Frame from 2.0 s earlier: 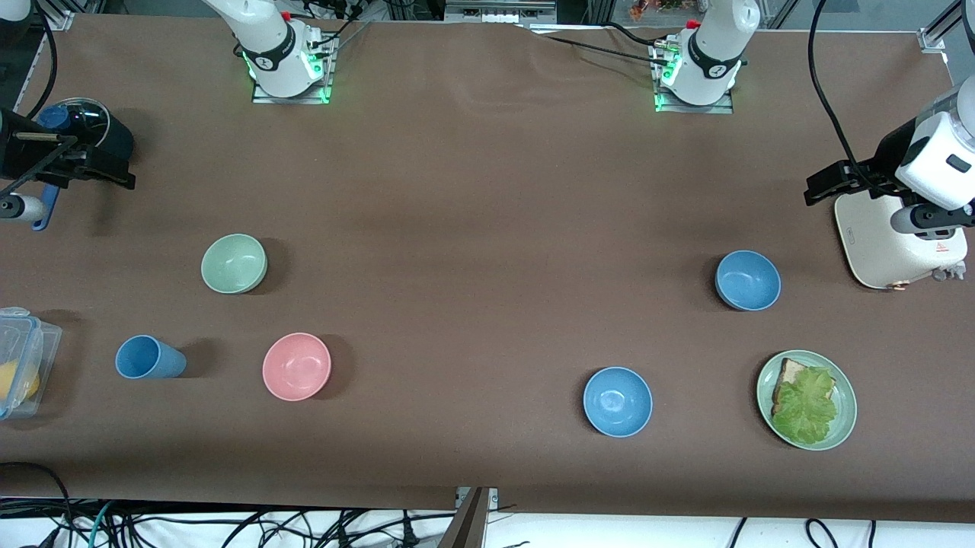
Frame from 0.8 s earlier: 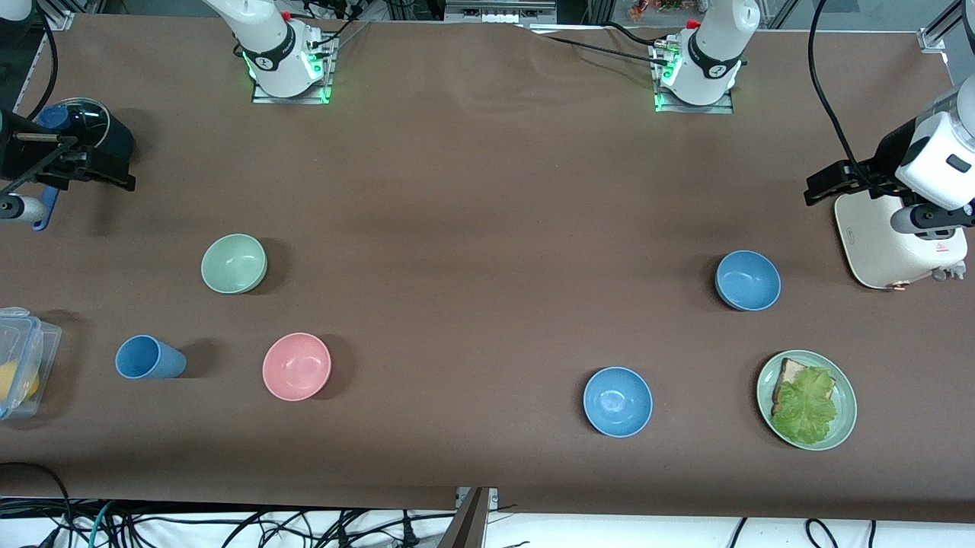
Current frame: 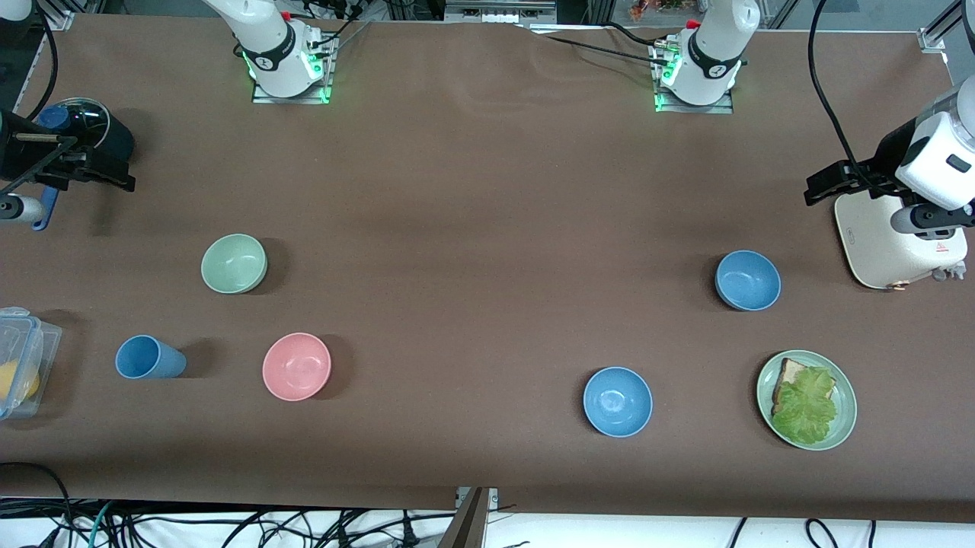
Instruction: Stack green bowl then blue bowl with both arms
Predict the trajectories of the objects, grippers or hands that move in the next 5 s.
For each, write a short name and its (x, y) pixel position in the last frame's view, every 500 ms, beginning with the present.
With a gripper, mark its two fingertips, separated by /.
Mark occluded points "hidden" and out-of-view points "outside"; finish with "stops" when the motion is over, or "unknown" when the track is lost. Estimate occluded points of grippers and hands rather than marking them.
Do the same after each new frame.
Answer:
robot's right gripper: (68, 184)/(129, 186) (68, 186)/(129, 187) (68, 188)/(129, 189) (64, 201)/(122, 205) (83, 220)/(133, 226) (129, 244)/(165, 247) (166, 251)/(198, 253) (185, 256)/(214, 258) (202, 263)/(221, 264) (218, 265)/(219, 265) (206, 270)/(207, 270)

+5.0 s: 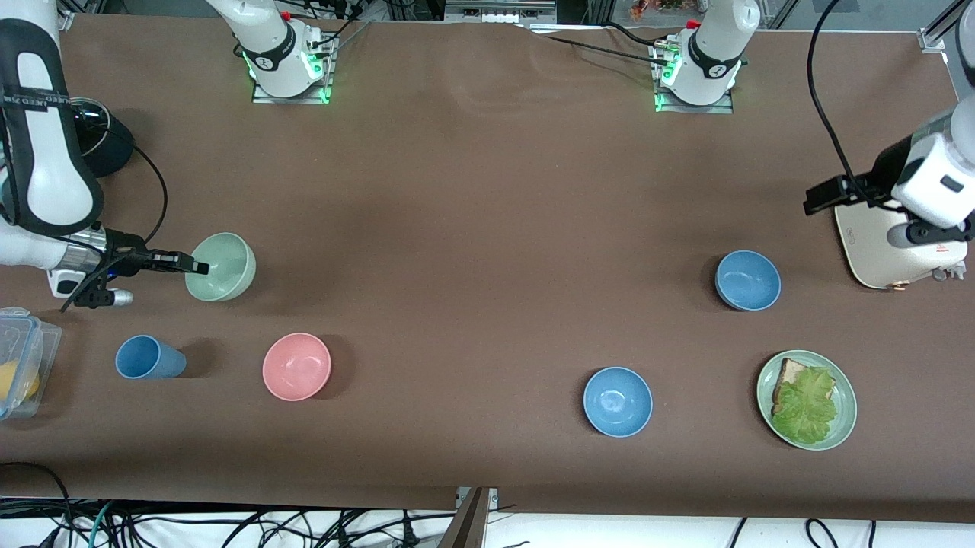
green bowl: (221, 266) (297, 269) (406, 257) (495, 241) (532, 228) stops
blue bowl: (748, 280) (748, 280) (748, 280) (748, 280) (748, 280) (745, 273) (741, 269) (740, 264) (661, 241) (581, 246) (550, 243)
robot's left gripper: (808, 210)/(865, 202) (843, 247)/(896, 239) (797, 257)/(841, 251) (769, 259)/(810, 254) (755, 266)/(792, 260) (758, 266)/(774, 263) (763, 267)/(766, 267) (766, 261)/(768, 261) (684, 242)/(686, 242) (604, 250)/(606, 250) (575, 245)/(577, 246)
robot's right gripper: (206, 270)/(207, 270) (270, 271)/(272, 271) (390, 253)/(392, 253) (480, 236)/(482, 236) (511, 221)/(512, 221) (515, 218)/(516, 218) (511, 220)/(528, 223) (467, 222)/(510, 228) (271, 254)/(321, 250) (160, 232)/(210, 232) (124, 236)/(172, 236)

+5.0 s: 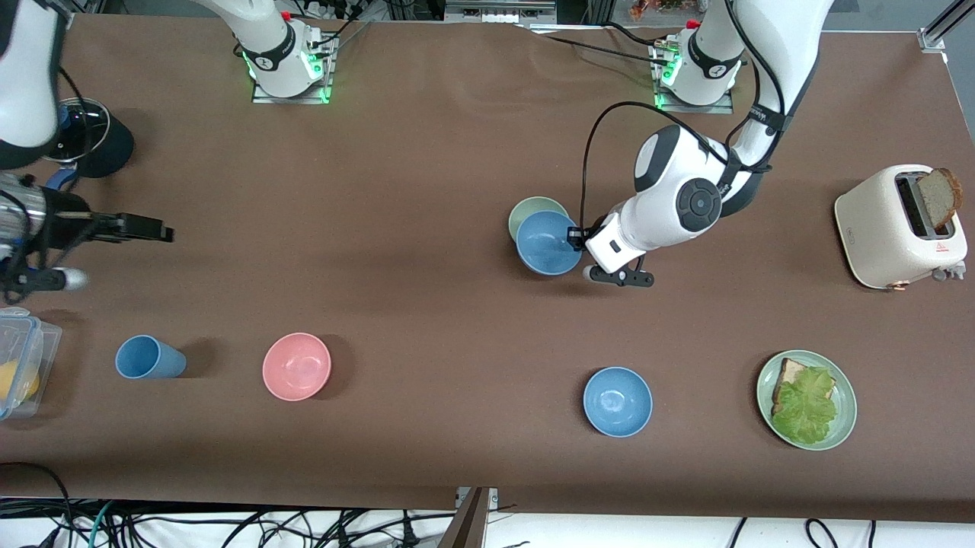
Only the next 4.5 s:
blue bowl: (550, 244) (545, 219) stops
robot's left gripper: (575, 246)/(577, 246) (573, 223)/(575, 224) (575, 225)/(577, 225) (572, 224)/(573, 224) (564, 221)/(566, 221) (556, 220)/(578, 223) (586, 237)/(625, 240) (691, 226)/(737, 224) (806, 190)/(861, 179) (800, 184)/(858, 174)
robot's right gripper: (125, 237)/(173, 236) (61, 231)/(117, 230) (32, 219)/(95, 217) (54, 210)/(114, 211) stops

